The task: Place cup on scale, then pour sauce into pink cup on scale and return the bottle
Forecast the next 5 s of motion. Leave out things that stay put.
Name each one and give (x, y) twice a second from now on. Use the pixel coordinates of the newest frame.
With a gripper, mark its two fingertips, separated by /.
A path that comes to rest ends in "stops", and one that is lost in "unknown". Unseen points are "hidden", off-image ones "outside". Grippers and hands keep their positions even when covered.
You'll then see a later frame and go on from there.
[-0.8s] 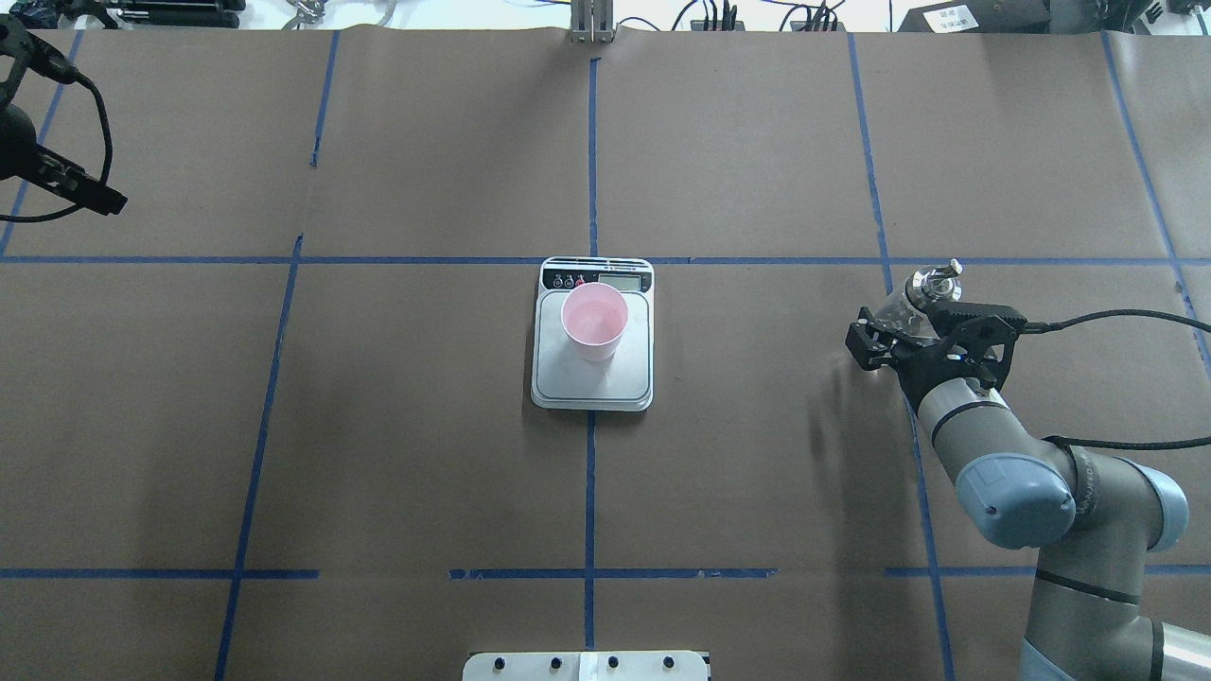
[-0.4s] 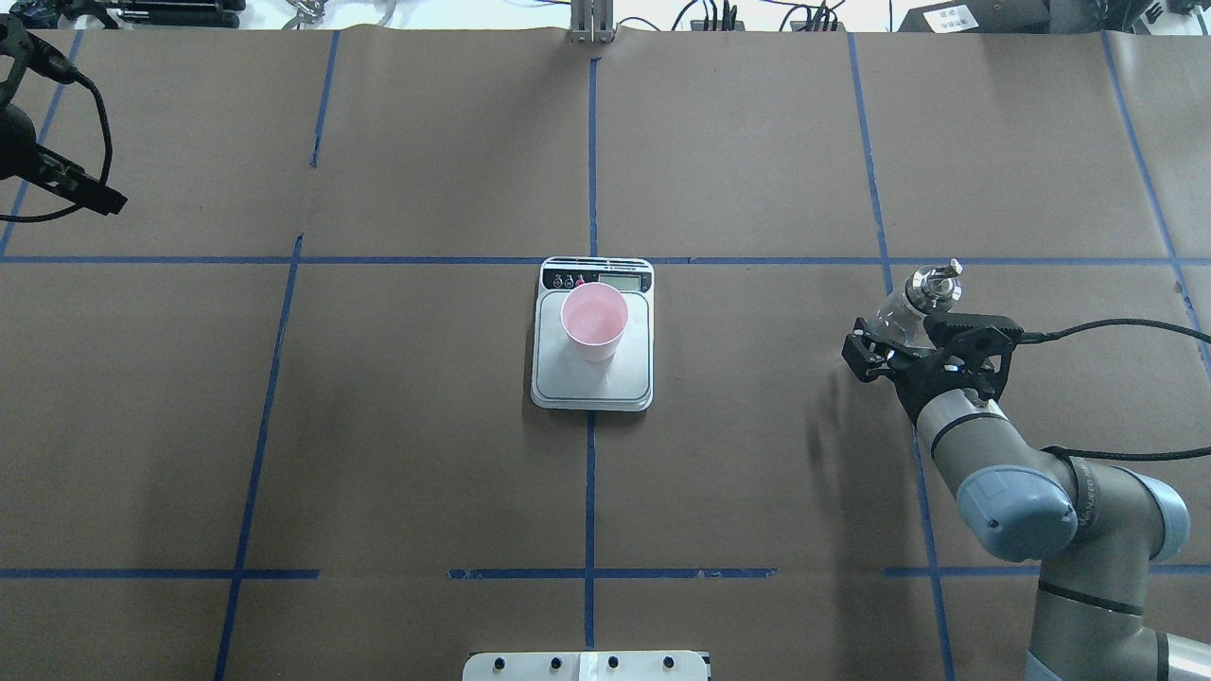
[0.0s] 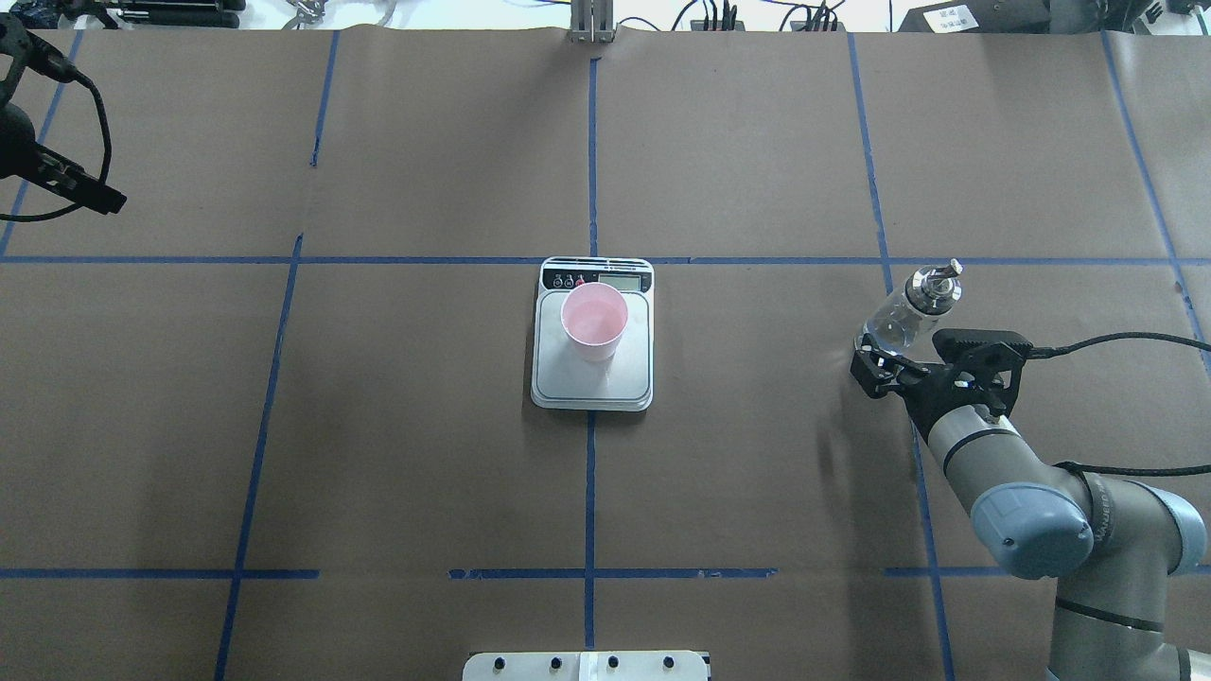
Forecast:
robot's left gripper: (61, 170)/(117, 203) (61, 170)/(117, 203) (60, 173)/(116, 206) (58, 178)/(113, 210) (30, 188)/(80, 217) outside outside outside outside outside outside
robot's right gripper: (869, 343)/(939, 346) (878, 374)/(949, 375) (896, 420)/(967, 417) (934, 423)/(1005, 414) (1026, 390)/(1094, 377) (1162, 351)/outside (1195, 320)/outside outside outside outside outside

